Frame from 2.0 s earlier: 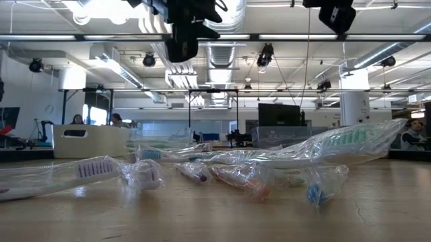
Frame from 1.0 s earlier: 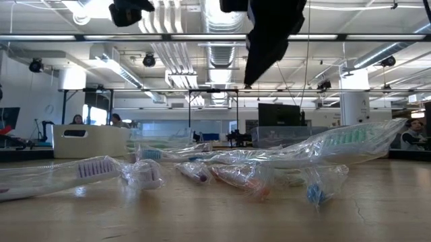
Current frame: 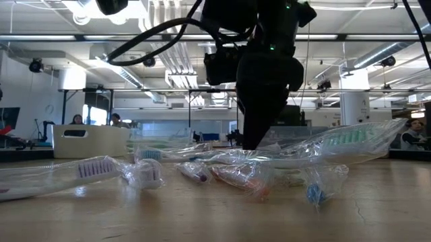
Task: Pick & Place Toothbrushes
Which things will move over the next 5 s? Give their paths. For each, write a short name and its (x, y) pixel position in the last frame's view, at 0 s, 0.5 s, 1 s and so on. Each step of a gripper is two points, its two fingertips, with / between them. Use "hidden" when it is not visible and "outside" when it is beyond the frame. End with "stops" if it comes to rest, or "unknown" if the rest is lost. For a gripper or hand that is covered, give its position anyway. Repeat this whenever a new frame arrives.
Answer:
wrapped blue toothbrush: (202, 156) hidden hidden hidden hidden hidden hidden hidden hidden (150, 17) (104, 52)
robot's left gripper: outside outside outside outside outside outside outside outside outside (166, 14)/(167, 12) (100, 58)/(101, 58)
robot's right gripper: (245, 153)/(245, 152) (242, 156)/(242, 156) (234, 74)/(234, 75) outside outside outside outside outside outside outside outside/(324, 12)

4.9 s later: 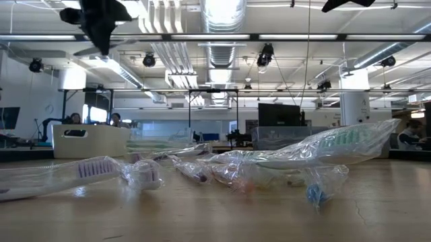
wrapped blue toothbrush: (106, 48) (95, 78) (92, 98) (94, 110) (95, 120) (94, 128) hidden hidden hidden hidden hidden
robot's left gripper: (105, 54)/(106, 55) (91, 82)/(93, 82) (86, 104)/(88, 105) (89, 118)/(90, 119) (91, 129)/(92, 130) (92, 133)/(93, 134) (87, 142)/(88, 143) (86, 139)/(91, 142) (90, 127)/(98, 129) (154, 59)/(159, 52) outside
robot's right gripper: outside/(323, 12) (325, 13)/(330, 24) (328, 27)/(334, 37) (328, 27)/(334, 36) (328, 27)/(335, 37) (329, 28)/(334, 37) (329, 28)/(334, 36) (328, 28)/(334, 37) (329, 28)/(334, 36) (326, 27)/(332, 36) (313, 17)/(317, 25)

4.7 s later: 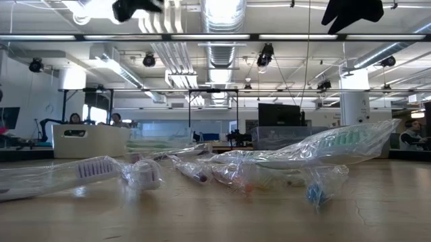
wrapped orange toothbrush: (230, 176) (230, 176) (230, 176) (230, 176) (230, 176) (230, 176) (230, 176) (230, 176) (230, 176) (226, 175) (219, 174)
wrapped purple toothbrush: (193, 171) (193, 171) (193, 171) (193, 171) (193, 171) (193, 171) (193, 171) (193, 171) (193, 171) (189, 171) (182, 170)
robot's left gripper: (162, 14)/(164, 5) outside outside (129, 4)/outside (173, 39)/(170, 32) (197, 57)/(194, 52) (217, 76)/(210, 72) (217, 108)/(204, 107) (211, 132)/(192, 132) (206, 158)/(186, 159) (195, 162)/(174, 161)
robot's right gripper: (324, 26)/(330, 35) (304, 8)/(308, 17) (298, 2)/(300, 7) outside/(296, 2) (294, 1)/(297, 6) (294, 4)/(298, 11) (295, 6)/(299, 15) (296, 8)/(299, 14) (297, 13)/(300, 19) stops

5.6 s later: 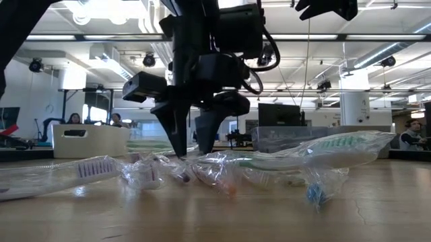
wrapped orange toothbrush: (215, 176) (212, 174) (208, 171) (212, 165) (219, 154) (231, 122) (260, 89) (300, 36) (315, 26) (314, 30) (317, 26)
wrapped green toothbrush: (296, 156) (287, 158) (279, 159) (294, 157) (309, 156) (297, 164) (292, 167) stops
wrapped blue toothbrush: (321, 186) (321, 186) (321, 186) (340, 185) (359, 184) stops
robot's left gripper: (203, 159)/(180, 159) (207, 163)/(186, 164) (192, 165)/(176, 165) (185, 165)/(185, 165) (189, 140)/(189, 140) (197, 109)/(197, 109) (227, 89)/(227, 89) (270, 39)/(270, 39) (281, 31)/(281, 31) (288, 24)/(288, 24) (290, 20)/(290, 20)
robot's right gripper: (296, 12)/(300, 19) (296, 11)/(301, 20) (296, 10)/(301, 21) (296, 12)/(300, 19) (296, 12)/(300, 19) (336, 25)/(340, 37) (313, 21)/(315, 48) (316, 26)/(315, 54) outside/(313, 26) (311, 10)/(309, 38) (311, 13)/(309, 36)

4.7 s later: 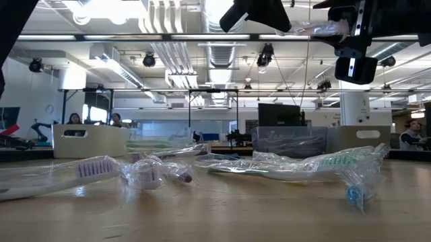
wrapped orange toothbrush: (314, 29) (319, 24) (323, 24) (321, 32) (329, 52) (349, 79) (347, 99) (345, 109) (347, 115) (348, 120) hidden
robot's left gripper: (285, 26)/(285, 26) (289, 21)/(289, 21) (290, 20)/(289, 22) (263, 14)/(261, 16) (219, 11)/(219, 5) (212, 16)/(211, 10) (210, 23)/(209, 19) stops
robot's right gripper: (311, 11)/(309, 37) (311, 16)/(309, 33) (311, 25)/(310, 27) (307, 40)/(307, 41) (333, 61)/(333, 62) (352, 89)/(352, 89) (357, 105)/(358, 105) (355, 115)/(356, 115) (354, 122)/(355, 121) (357, 127)/(357, 127) (356, 130)/(360, 129)

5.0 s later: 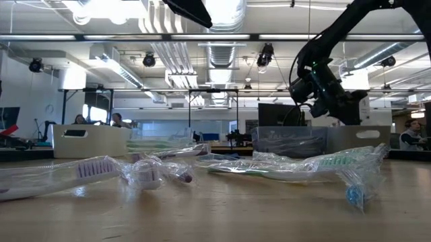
robot's left gripper: (209, 25)/(208, 20) (209, 25)/(208, 20) (209, 25)/(208, 20) (209, 25)/(208, 20) (209, 25)/(208, 20) (209, 25)/(208, 20) (209, 25)/(208, 20) (209, 25)/(208, 20) (209, 25)/(208, 20) (205, 28)/(204, 24) (159, 64)/(149, 63)
robot's right gripper: (356, 130)/(360, 129) (353, 129)/(360, 126) (354, 131)/(358, 129) (353, 131)/(356, 130) (356, 127)/(360, 125) (357, 127)/(357, 127) (357, 130)/(357, 130) (338, 107)/(339, 107) (282, 37)/(282, 37) (269, 5)/(269, 5) outside

